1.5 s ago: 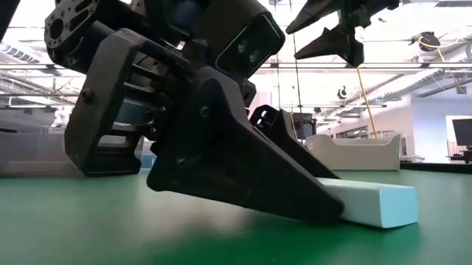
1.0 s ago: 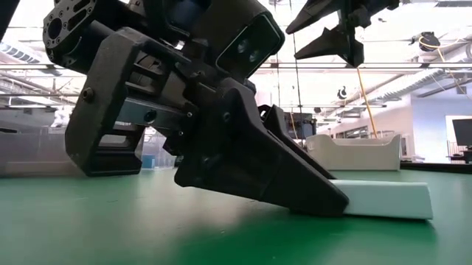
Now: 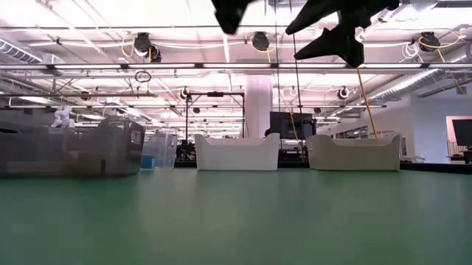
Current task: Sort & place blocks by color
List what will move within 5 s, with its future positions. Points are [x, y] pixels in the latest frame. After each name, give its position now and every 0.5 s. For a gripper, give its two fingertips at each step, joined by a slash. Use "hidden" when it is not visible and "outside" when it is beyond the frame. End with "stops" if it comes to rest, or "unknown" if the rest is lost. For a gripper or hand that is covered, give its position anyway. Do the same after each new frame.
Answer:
light teal rectangular block: hidden hidden [242, 57] [215, 174] [215, 174] [215, 174] [215, 174] [217, 164] [232, 110] [231, 93] [221, 106]
robot's left gripper: outside outside [229, 26]/[239, 10] [235, 67]/[235, 65] [203, 114]/[208, 109] [196, 149]/[214, 140] [204, 163]/[225, 158] [207, 181]/[220, 182] [228, 130]/[237, 126] [230, 85]/[238, 81] [214, 113]/[222, 111]

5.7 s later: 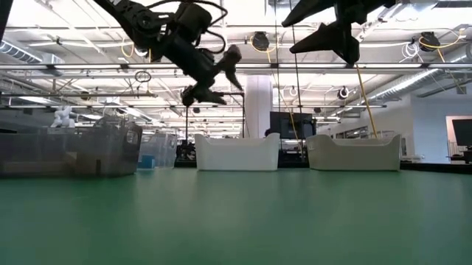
robot's left gripper: [226, 103]/[242, 90] [211, 49]/[222, 32] outside outside [138, 49]/[139, 24] [141, 71]/[135, 45] [140, 77]/[135, 53] [140, 75]/[134, 51] [139, 71]/[138, 50] [122, 83]/[131, 69] [64, 69]/[80, 58]
robot's right gripper: [282, 28]/[290, 52] [294, 8]/[297, 29] [322, 30]/[327, 44] [342, 50]/[348, 63] [342, 70]/[341, 88] [343, 76]/[342, 93] [343, 77]/[342, 93] [345, 67]/[343, 84] [352, 56]/[355, 70] [379, 52]/[385, 64] [387, 53]/[395, 64]

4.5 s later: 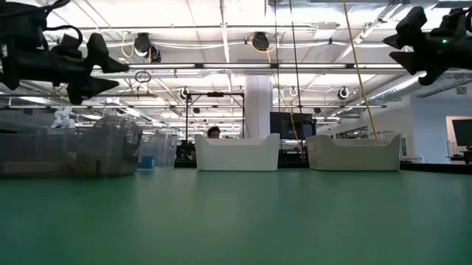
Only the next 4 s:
robot's left gripper: [122, 83]/[131, 69] [64, 69]/[80, 58] [50, 48]/[65, 36] stops
robot's right gripper: [379, 52]/[385, 64] [387, 53]/[395, 64] stops

